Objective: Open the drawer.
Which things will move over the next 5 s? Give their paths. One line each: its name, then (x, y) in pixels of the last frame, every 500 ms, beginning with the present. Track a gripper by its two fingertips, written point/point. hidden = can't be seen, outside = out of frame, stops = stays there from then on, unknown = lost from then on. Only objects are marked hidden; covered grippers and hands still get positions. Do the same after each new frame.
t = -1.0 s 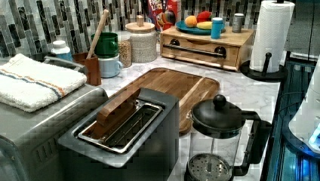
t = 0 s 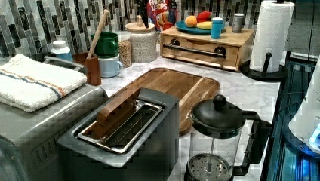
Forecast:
black robot gripper: (147, 28)/(170, 19) (160, 30)/(177, 21) (173, 33)/(183, 23) (173, 31)/(183, 22) (177, 43)/(185, 34) (180, 46)/(187, 37) (183, 51)/(191, 40) (184, 57)/(192, 46) (186, 62)/(194, 50) (187, 62)/(195, 50) (182, 62)/(192, 50)

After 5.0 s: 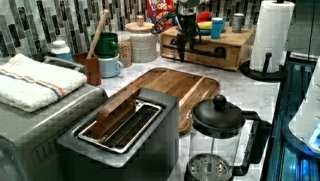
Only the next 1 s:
black robot gripper: (182, 62)/(192, 50) (179, 61)/(189, 51) (166, 65)/(177, 55)

